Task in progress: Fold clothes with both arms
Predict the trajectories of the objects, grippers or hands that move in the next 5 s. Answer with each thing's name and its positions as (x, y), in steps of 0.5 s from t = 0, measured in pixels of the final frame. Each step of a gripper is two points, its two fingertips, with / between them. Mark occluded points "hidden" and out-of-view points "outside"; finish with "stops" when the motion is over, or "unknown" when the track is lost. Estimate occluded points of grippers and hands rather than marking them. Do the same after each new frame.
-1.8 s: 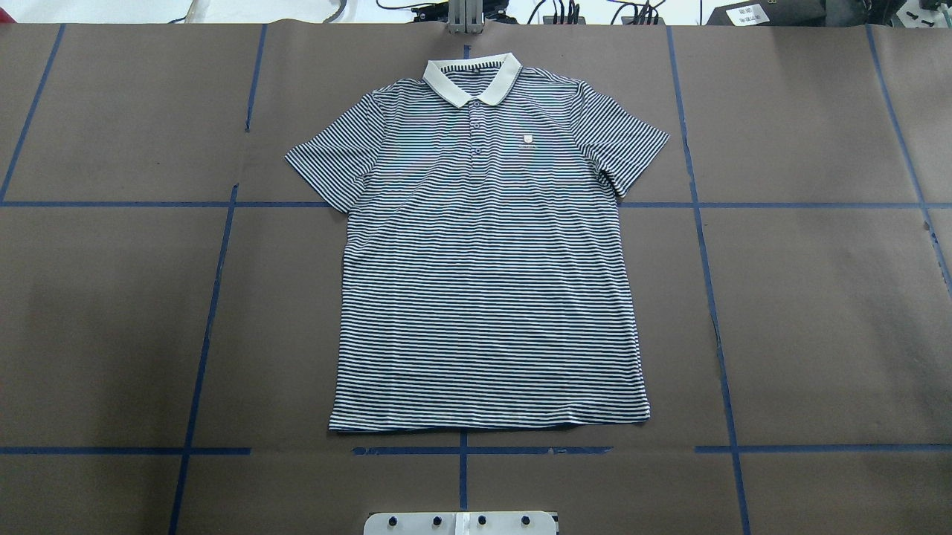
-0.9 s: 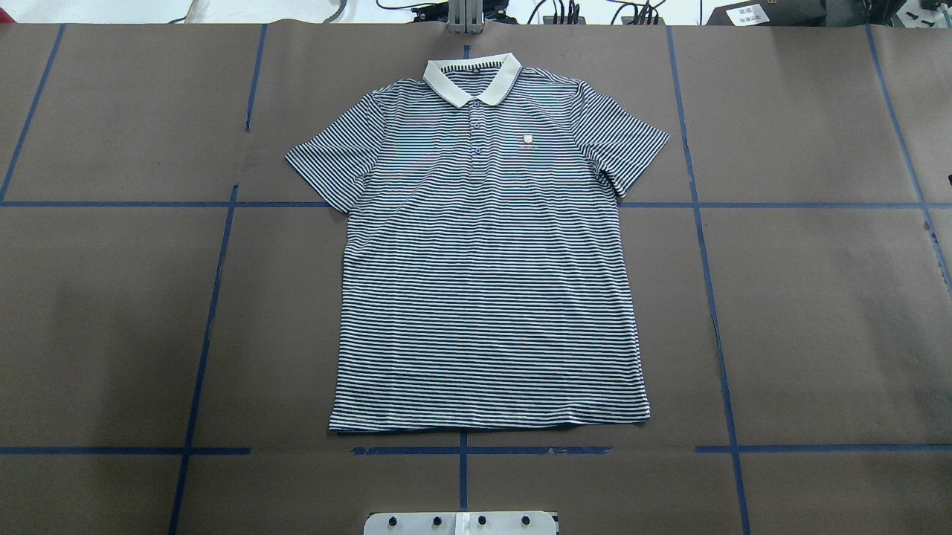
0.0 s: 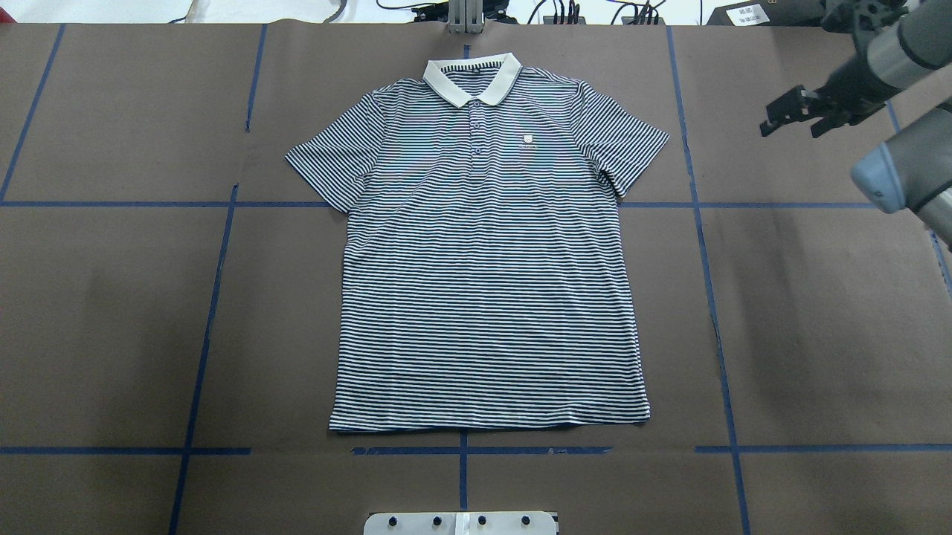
robot's left gripper: outside outside outside outside outside outside outside outside outside outside (108, 147)/(154, 145)
robot's right gripper: (761, 133)/(808, 134) (664, 106)/(712, 112) (649, 119)/(692, 128) (650, 131)/(688, 138) (654, 136)/(677, 141) (652, 129)/(652, 129) (601, 121)/(601, 121) (552, 113)/(552, 113) (533, 128)/(543, 130) (515, 113)/(558, 123) (593, 118)/(641, 134)

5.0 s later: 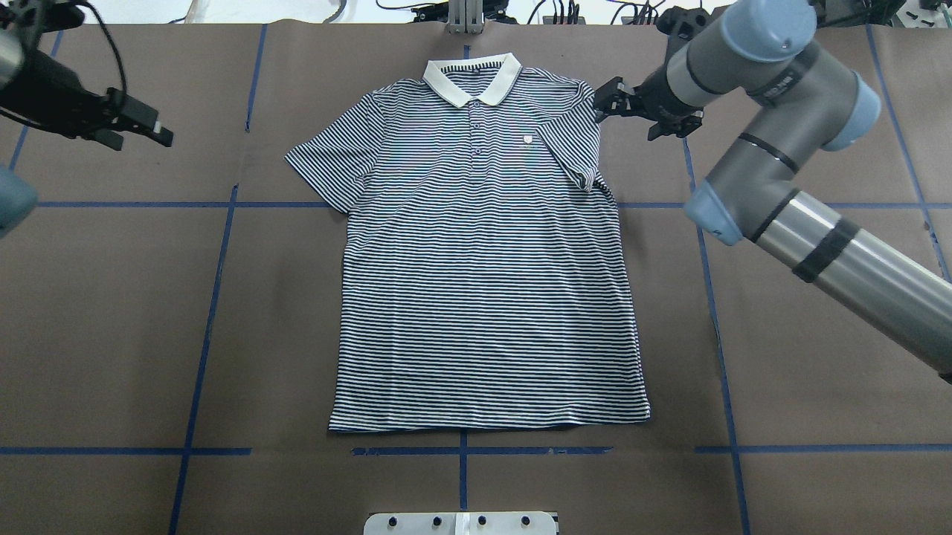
robot's left gripper: (123, 146)/(169, 143) (228, 125)/(277, 121) (262, 136)/(302, 136) (273, 147)/(308, 148) (278, 154)/(308, 155) (291, 156)/(300, 156) (329, 135)/(330, 135) (381, 129)/(382, 129) (397, 128)/(398, 128) (401, 141)/(424, 138) (383, 202)/(419, 196)
robot's right gripper: (603, 118)/(651, 134) (698, 123)/(745, 137) (711, 129)/(757, 142) (704, 125)/(750, 138) (702, 123)/(748, 137) (702, 123)/(747, 137) (700, 122)/(746, 136) (696, 119)/(742, 132) (696, 119)/(742, 133) (686, 120)/(732, 136) (627, 181)/(673, 207)

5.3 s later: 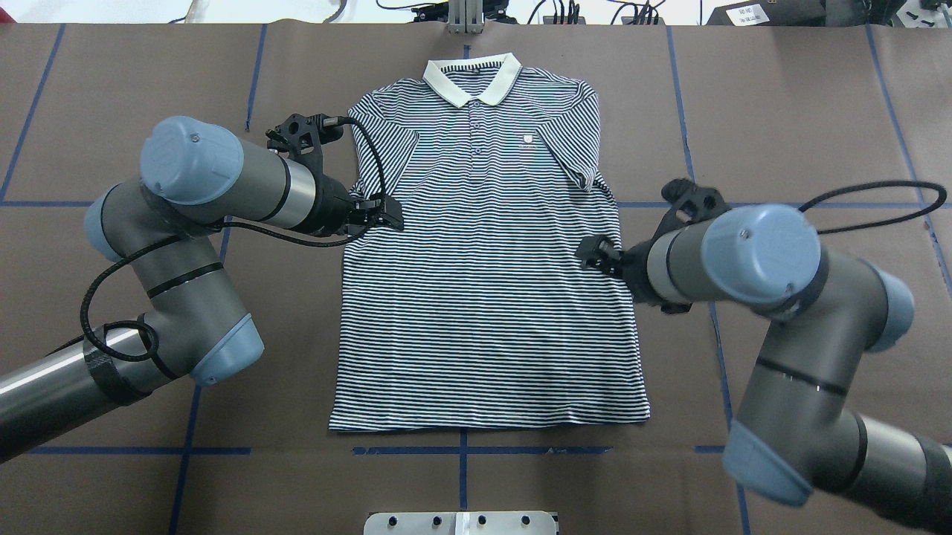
robot's left gripper: (365, 228)/(401, 222) (349, 230)/(386, 224) (347, 231)/(384, 225) (347, 231)/(384, 224) (347, 231)/(385, 224) (346, 230)/(384, 223) (333, 243)/(372, 232) (305, 332)/(346, 320) (314, 414)/(355, 403) (316, 435)/(355, 426) (326, 434)/(359, 426)
robot's right gripper: (586, 265)/(635, 295) (586, 374)/(631, 403) (614, 400)/(658, 427) (622, 402)/(663, 428) (627, 405)/(662, 427) (637, 413)/(644, 418) (636, 414)/(637, 415) (638, 410)/(640, 411) (639, 409)/(641, 410) (647, 412)/(648, 413) (647, 412)/(649, 413)

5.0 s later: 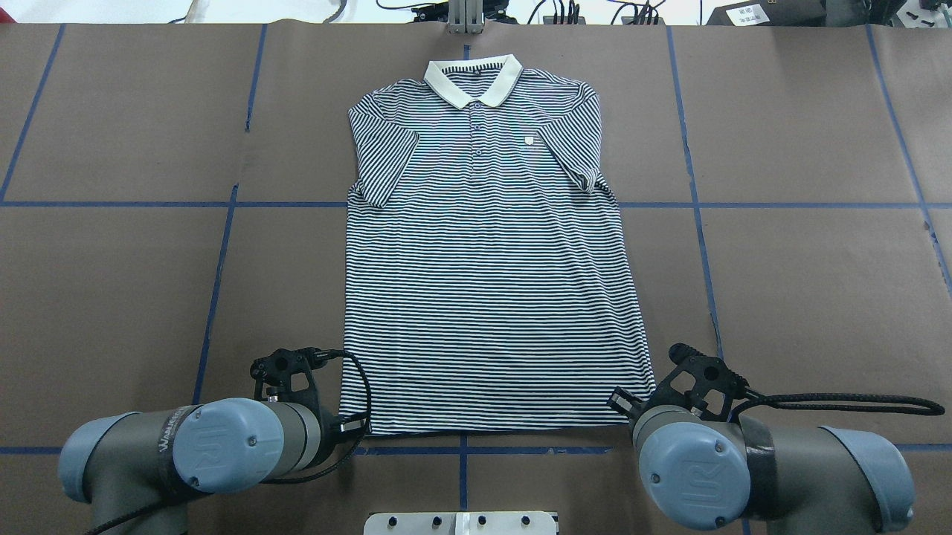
striped polo shirt: (486, 259) (486, 259) (486, 260) (482, 281) (484, 284) (484, 250) (484, 211) (483, 195) stops
robot's left gripper: (327, 434)/(359, 426) (345, 429)/(348, 428) (342, 423)/(342, 423) (307, 428)/(307, 428) (318, 423)/(319, 422) (348, 294)/(349, 294) (344, 175)/(344, 175) (346, 129)/(347, 129) stops
robot's right gripper: (647, 412)/(649, 413) (647, 413)/(649, 414) (645, 417)/(647, 418) (637, 454)/(638, 455) (650, 441)/(652, 442) (638, 318)/(640, 319) (629, 203)/(630, 204) (618, 147)/(620, 148) (612, 132)/(614, 133) (602, 129)/(616, 134) (589, 126)/(613, 136)

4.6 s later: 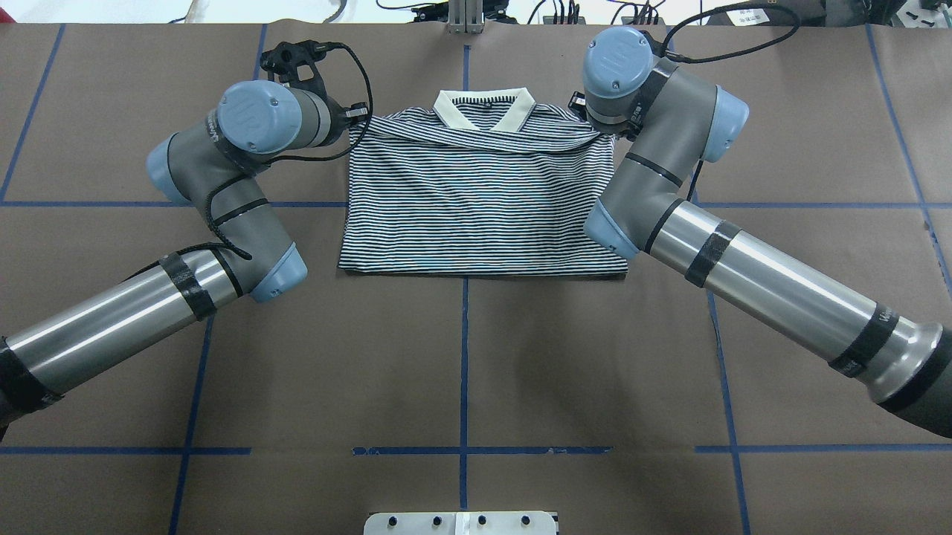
striped polo shirt: (483, 190) (483, 190) (483, 190) (483, 190) (483, 190) (483, 190) (483, 190) (483, 190) (483, 190) (485, 194) (510, 233)
robot's left gripper: (347, 123)/(347, 122) (342, 124)/(344, 123) (336, 126)/(344, 124) (335, 127)/(343, 125) (335, 128)/(344, 126) stops
robot's right gripper: (600, 127)/(616, 134) (592, 133)/(618, 144) (613, 198)/(642, 217) (594, 232)/(623, 257) (600, 240)/(629, 264) (604, 251)/(633, 275) (609, 265)/(635, 285) (608, 273)/(628, 288) (616, 279)/(616, 279) (616, 277)/(616, 277) (640, 340)/(640, 340)

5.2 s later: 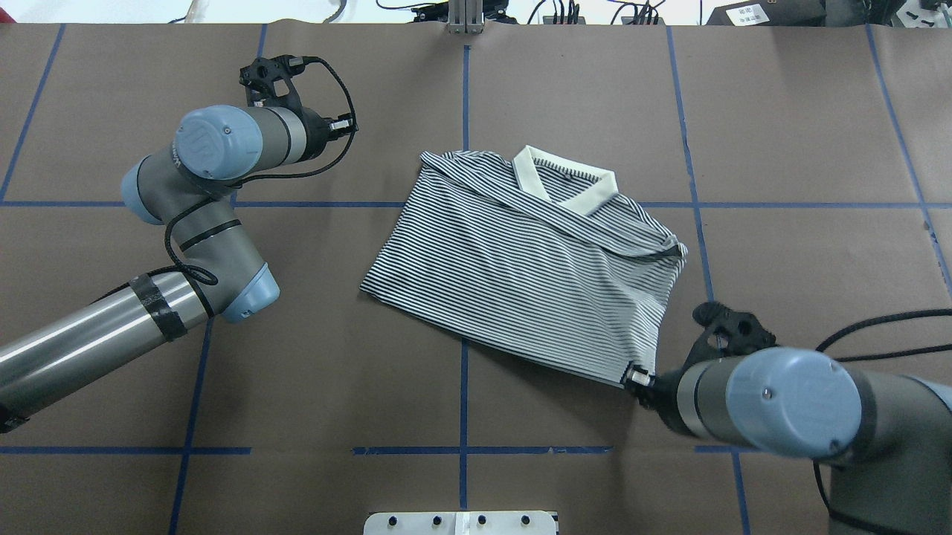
striped polo shirt: (528, 260) (558, 343) (573, 383) (573, 383) (573, 383) (573, 383) (573, 383) (549, 369) (500, 340) (460, 313) (435, 288)
robot's left gripper: (339, 131)/(347, 129) (362, 143)/(370, 141) (363, 203)/(377, 198) (372, 319)/(411, 307) (377, 357)/(416, 348) (378, 361)/(412, 353) (392, 359)/(405, 356) (387, 338)/(387, 338) (345, 280)/(345, 280) (318, 169)/(318, 169) (314, 118)/(329, 116)
robot's right gripper: (645, 398)/(645, 398) outside (638, 519)/outside (599, 373)/(657, 415) (598, 302)/(652, 343) (589, 296)/(642, 335) (589, 296)/(642, 336) (588, 297)/(641, 336) (588, 296)/(641, 335) (591, 291)/(644, 330) (574, 289)/(626, 328)

